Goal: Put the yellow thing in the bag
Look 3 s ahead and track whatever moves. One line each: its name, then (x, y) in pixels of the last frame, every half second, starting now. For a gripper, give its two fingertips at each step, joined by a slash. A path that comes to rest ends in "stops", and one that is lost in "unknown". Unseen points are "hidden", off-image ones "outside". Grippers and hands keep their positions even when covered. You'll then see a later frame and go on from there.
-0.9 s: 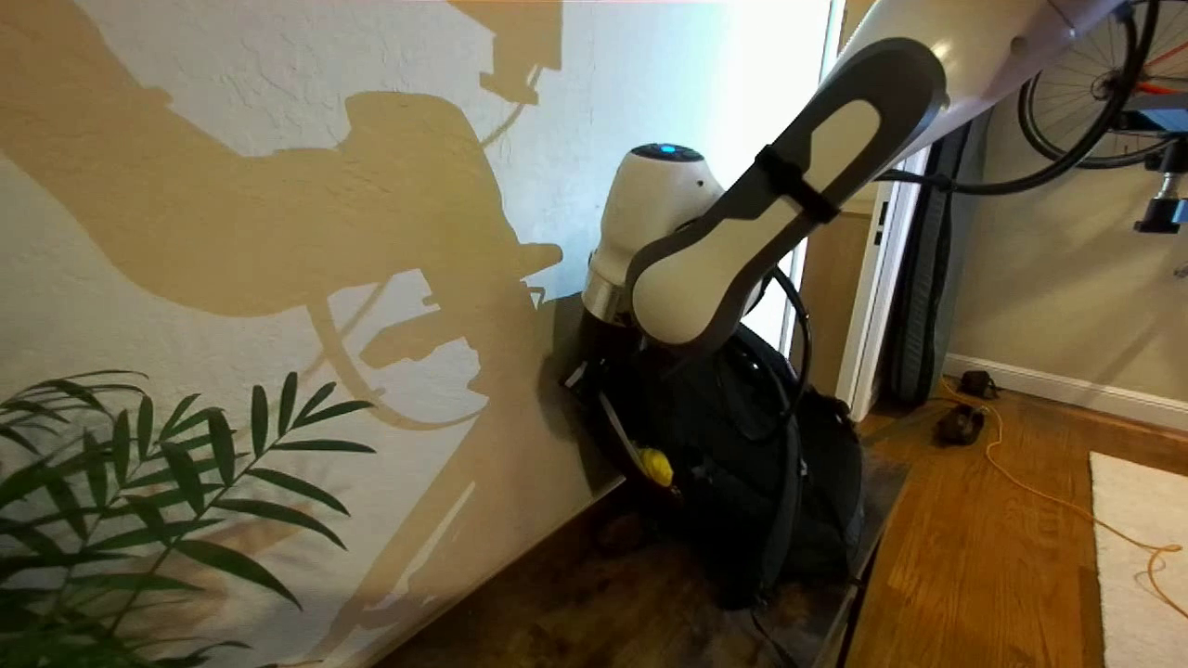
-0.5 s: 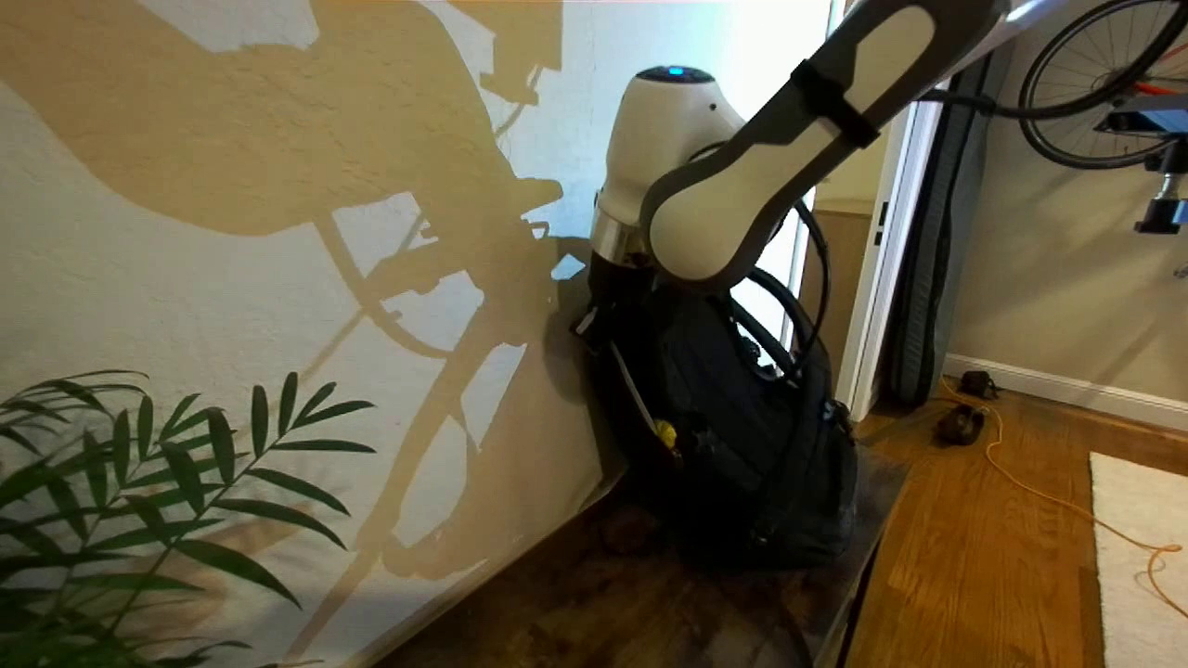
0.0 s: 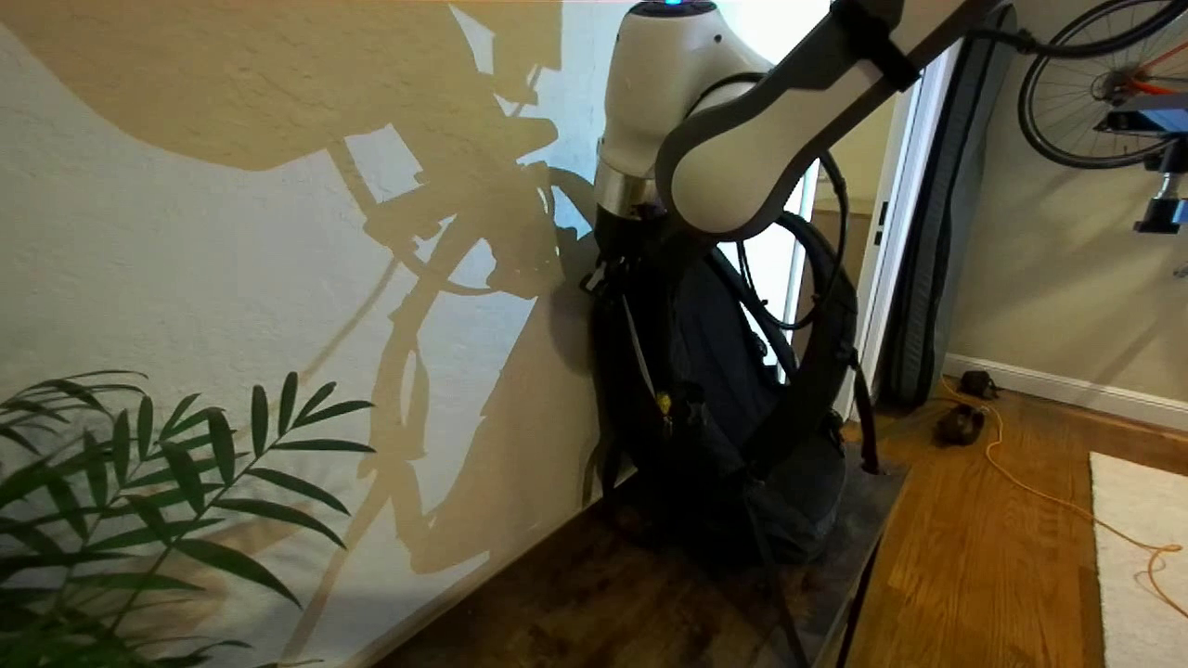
black backpack: (724, 393) (720, 421) (721, 428) (723, 434) (724, 444) (722, 459) (718, 456)
small yellow thing: (665, 405) (656, 446) (655, 463) (654, 479) (652, 493) (647, 503) (644, 507)
gripper: (610, 314)/(609, 315) (617, 351)/(616, 352) (617, 383)/(614, 386) (622, 394)/(601, 419) (623, 392)/(585, 432) (622, 397)/(577, 436) (639, 408)/(590, 448)

